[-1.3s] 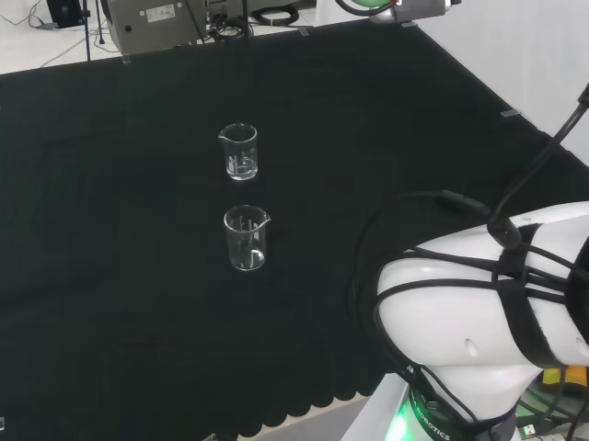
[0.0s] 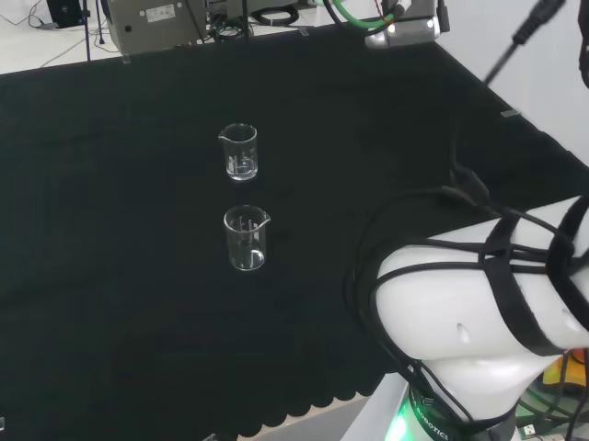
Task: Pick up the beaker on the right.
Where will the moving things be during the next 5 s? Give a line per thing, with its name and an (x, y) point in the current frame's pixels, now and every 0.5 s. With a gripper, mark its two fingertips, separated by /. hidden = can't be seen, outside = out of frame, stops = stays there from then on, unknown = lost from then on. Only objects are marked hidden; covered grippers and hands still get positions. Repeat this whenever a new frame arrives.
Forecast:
robot gripper: outside (310, 38)/(322, 6) (306, 86)/(314, 50) (293, 101)/(299, 64) (279, 115)/(285, 79) (267, 131)/(272, 93) (255, 142)/(257, 105) (246, 148)/(248, 108) (241, 151)/(244, 110) (237, 153)/(240, 111) (233, 155)/(236, 114)

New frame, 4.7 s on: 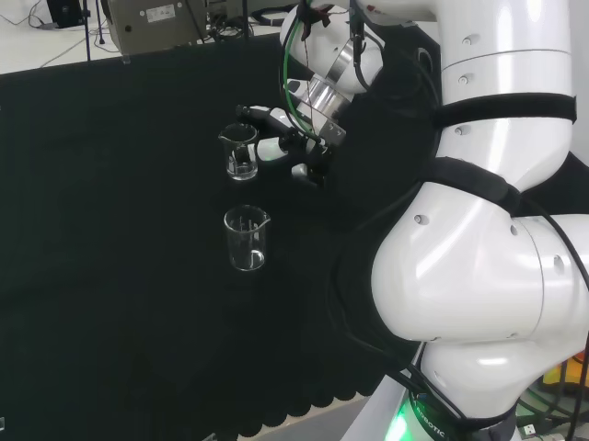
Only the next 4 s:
clear glass beaker: (240, 152) (240, 152) (240, 152) (236, 152) (236, 150) (241, 142) (250, 129) (260, 117) (265, 109)
robot gripper: (236, 154)/(238, 112) (232, 156)/(235, 116) (228, 158)/(231, 120) (226, 160)/(229, 124) (227, 160)/(232, 125) (231, 153)/(239, 120) (240, 141)/(247, 107) (249, 130)/(255, 95) (254, 123)/(260, 87)

